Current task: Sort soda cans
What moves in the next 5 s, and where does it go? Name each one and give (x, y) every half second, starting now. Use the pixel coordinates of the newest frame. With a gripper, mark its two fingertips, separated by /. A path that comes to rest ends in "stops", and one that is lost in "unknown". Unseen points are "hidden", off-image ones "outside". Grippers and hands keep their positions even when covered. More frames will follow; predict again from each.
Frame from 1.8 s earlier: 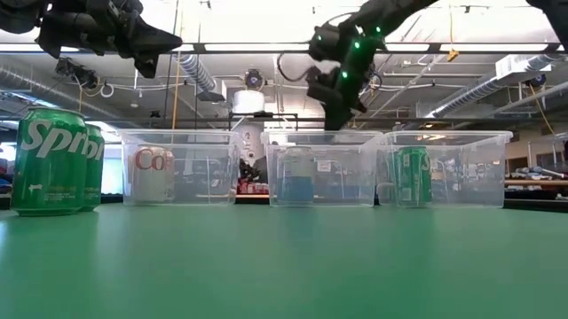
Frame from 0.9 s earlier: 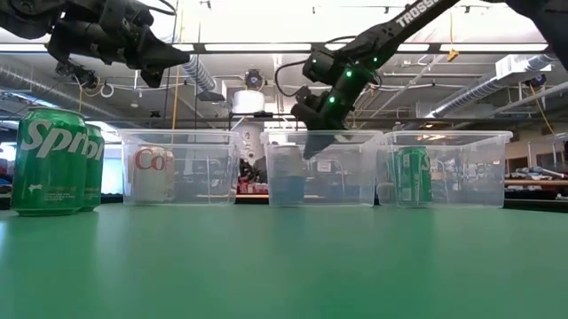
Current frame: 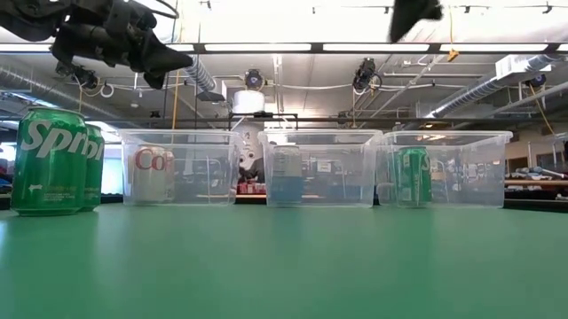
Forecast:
robot's left gripper: (193, 62)/(193, 62) (201, 80)/(201, 80) stops
robot's right gripper: (392, 41)/(392, 42) outside/(508, 5) outside outside outside outside outside outside outside outside outside

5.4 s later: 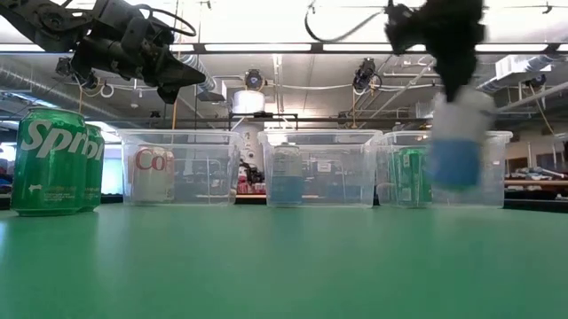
blue and white Spindrift can: (459, 139) (341, 87) (326, 120) (323, 145) (320, 170) (318, 178) stops
robot's right gripper: (451, 103)/(454, 111) (342, 58)/(351, 67) (322, 97)/(330, 101) (317, 143)/(326, 143) (311, 157)/(322, 157) (303, 154)/(314, 149) (323, 102)/(324, 102) (370, 73)/(370, 73) (536, 66)/(536, 66) outside outside

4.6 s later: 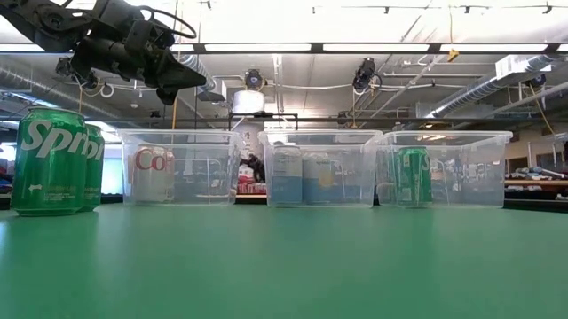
blue and white Spindrift can: hidden hidden hidden hidden hidden hidden (418, 68) (337, 81) (325, 109) (327, 149) (321, 167)
robot's left gripper: (206, 81)/(206, 81) (206, 82)/(206, 82) (204, 87)/(204, 86) (204, 85)/(204, 85) (207, 71)/(207, 71) stops
robot's right gripper: outside outside outside outside outside outside (401, 55)/(415, 70) (335, 78)/(346, 88) (328, 105)/(336, 107) (333, 143)/(338, 143) (326, 160)/(333, 160)

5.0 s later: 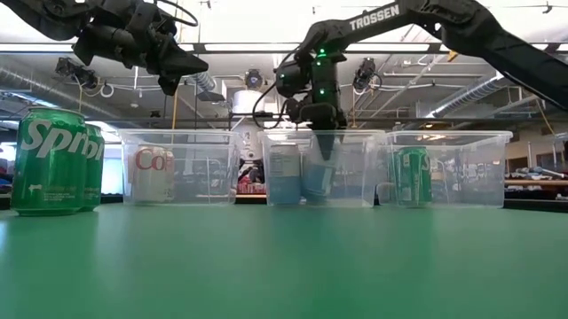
blue and white Spindrift can: (321, 167) (318, 169) (316, 170) (317, 171) (318, 171) (319, 172) (315, 173) (312, 173) (311, 174) (316, 174) (318, 175)
robot's right gripper: (326, 160)/(333, 160) (320, 161)/(329, 162) (316, 161)/(324, 161) (318, 160)/(325, 161) (319, 160)/(326, 159) (325, 158)/(337, 159) (323, 160)/(338, 160) (338, 169)/(339, 168) (329, 164)/(329, 164) (328, 113)/(328, 113) (358, 134)/(358, 134)

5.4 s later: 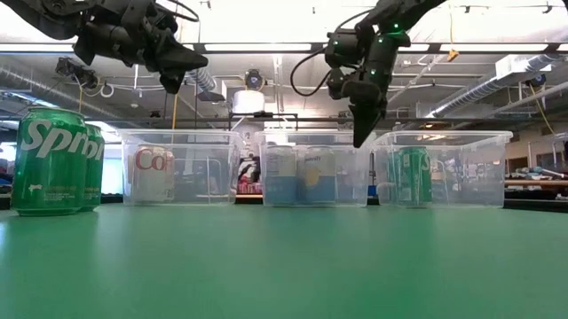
green Sprite can: (76, 167) (76, 167) (76, 167) (76, 167) (76, 167) (76, 167) (81, 167) (87, 167) (176, 165) (266, 164) (355, 162)
robot's left gripper: (208, 63)/(208, 63) (207, 48)/(207, 48) (157, 65)/(157, 65) (96, 89)/(96, 89) (74, 107)/(84, 101) (61, 121)/(70, 117) (75, 136)/(84, 132) (92, 143)/(98, 138) (188, 134)/(195, 125) (299, 125)/(306, 114) (344, 136)/(348, 127)
robot's right gripper: (356, 148)/(356, 148) (340, 109)/(340, 109) (302, 84)/(302, 84) (284, 105)/(284, 105) (278, 102)/(279, 103) (277, 100)/(279, 103) (276, 97)/(278, 101) (276, 96)/(278, 101) (298, 76)/(299, 80) (355, 60)/(355, 61) (375, 54)/(375, 54)

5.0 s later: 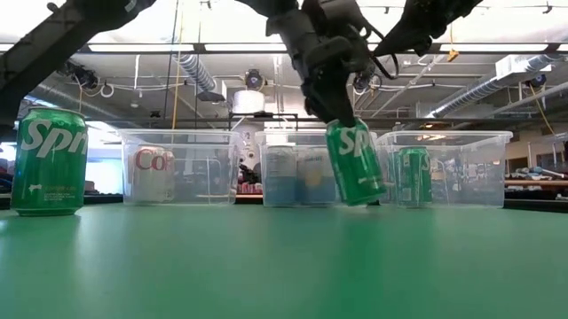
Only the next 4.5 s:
green Sprite can: (355, 162) (361, 169) (367, 170) stops
robot's left gripper: (344, 136)/(348, 127) (352, 145)/(358, 137) (363, 142)/(371, 131) (390, 124)/(399, 111) (417, 97)/(424, 75) (435, 63)/(444, 39) (438, 64)/(444, 37) (407, 53)/(408, 28) (363, 12)/outside (363, 54)/(361, 29)
robot's right gripper: (375, 54)/(375, 54) (375, 54)/(375, 55) (377, 57)/(377, 57) (382, 41)/(382, 43) (386, 27)/(386, 29) (391, 8)/(391, 12) outside outside (348, 9)/(348, 9) outside

